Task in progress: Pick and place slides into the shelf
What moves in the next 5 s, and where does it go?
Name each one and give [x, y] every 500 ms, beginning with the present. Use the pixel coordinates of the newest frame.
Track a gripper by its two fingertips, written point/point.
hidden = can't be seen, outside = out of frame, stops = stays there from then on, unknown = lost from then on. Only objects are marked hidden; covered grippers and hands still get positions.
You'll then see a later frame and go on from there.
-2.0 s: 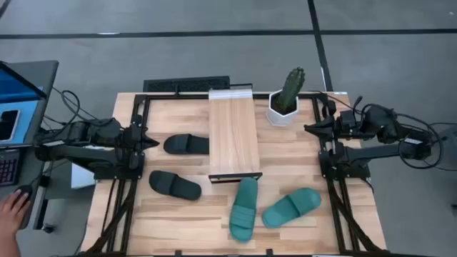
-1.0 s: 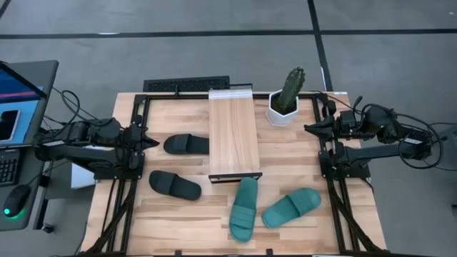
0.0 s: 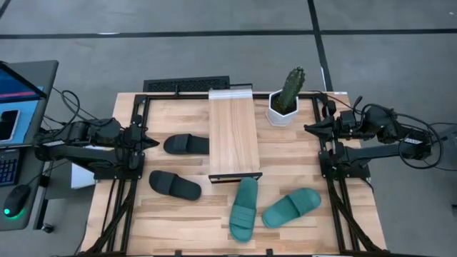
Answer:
robot's left gripper: [160, 144]/[160, 144] [160, 144]/[160, 144] [160, 144]/[160, 144] [160, 144]/[160, 144] [160, 144]/[160, 144] [160, 134]/[160, 134] [166, 144]/[166, 144] [161, 157]/[161, 157] [158, 162]/[158, 162] [153, 171]/[153, 171] [155, 170]/[155, 170]

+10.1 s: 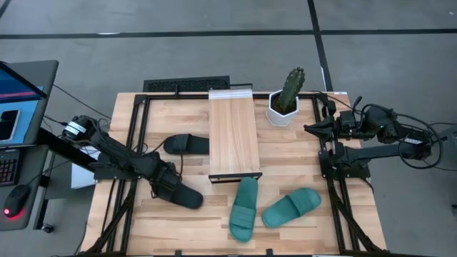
black slide sandal: [179, 193] [178, 193] [176, 192] [174, 190] [173, 191] [172, 188] [171, 185] [169, 181] [168, 181] [168, 183] [174, 189]
robot's left gripper: [156, 177]/[156, 177] [155, 174]/[155, 174] [153, 172]/[153, 172] [152, 172]/[152, 172] [151, 173]/[151, 173] [150, 171]/[150, 171] [148, 167]/[148, 167] [146, 165]/[146, 165] [146, 164]/[146, 164] [148, 165]/[148, 165] [154, 173]/[154, 173]

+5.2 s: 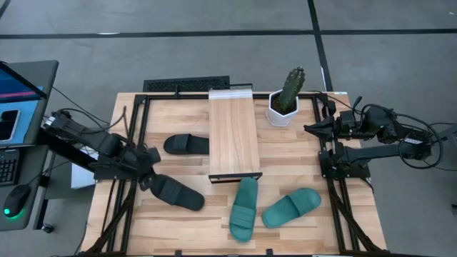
robot's left gripper: [155, 176]/[155, 176] [159, 173]/[159, 173] [160, 170]/[161, 172] [162, 162]/[164, 165] [157, 170]/[158, 174] [163, 171]/[163, 175] [155, 159]/[155, 162] [160, 175]/[160, 177] [164, 167]/[164, 169] stops

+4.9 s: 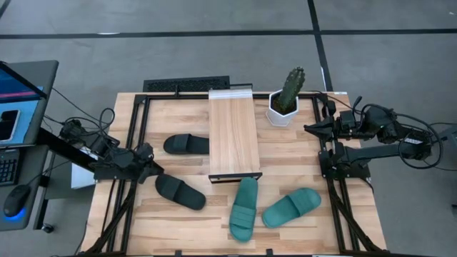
robot's left gripper: [164, 170]/[164, 172] [164, 172]/[166, 176] [163, 175]/[165, 179] [163, 178]/[165, 181] [165, 180]/[167, 183] [167, 183]/[170, 186] [171, 185]/[172, 188] [172, 190]/[172, 190] [169, 198]/[169, 198] [167, 199]/[167, 199] [163, 201]/[163, 201]

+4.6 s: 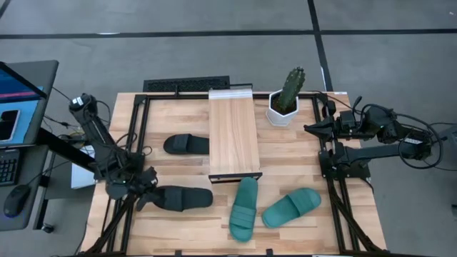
black slide sandal: [182, 198] [182, 198] [182, 198] [184, 179] [185, 153] [192, 140] [210, 129] [226, 117] [231, 112] stops
robot's left gripper: [166, 200]/[166, 200] [162, 202]/[162, 202] [161, 202]/[161, 202] [163, 184]/[163, 184] [165, 158]/[165, 158] [172, 146]/[172, 146] [194, 133]/[194, 133] [212, 116]/[212, 116] [217, 104]/[217, 104] [215, 108]/[215, 108] [214, 112]/[214, 112]

